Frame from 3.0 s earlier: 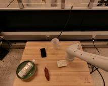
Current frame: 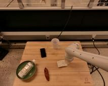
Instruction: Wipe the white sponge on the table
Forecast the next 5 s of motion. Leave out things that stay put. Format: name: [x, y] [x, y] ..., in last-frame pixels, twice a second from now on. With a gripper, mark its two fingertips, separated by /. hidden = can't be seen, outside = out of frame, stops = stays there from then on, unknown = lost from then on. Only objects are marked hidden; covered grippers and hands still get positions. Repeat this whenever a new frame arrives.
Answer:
white sponge: [62, 64] [62, 64] [62, 64] [62, 64] [62, 64] [63, 64] [66, 63] [67, 62] [67, 62] [66, 62] [66, 62]
robot's right gripper: [68, 65]/[64, 61] [69, 66]/[61, 58] [68, 66]/[60, 58] [68, 66]/[60, 59] [67, 65]/[62, 61] [65, 63]/[65, 62] [69, 62]/[68, 62] [70, 61]/[69, 60] [67, 60]/[67, 60] [68, 62]/[68, 61] [68, 62]/[68, 61]

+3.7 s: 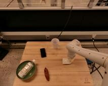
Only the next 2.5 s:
white sponge: [67, 61] [66, 62] [65, 62] stops
robot's right gripper: [69, 61]/[69, 60] [68, 61]/[67, 61] [68, 62]/[68, 61] stops

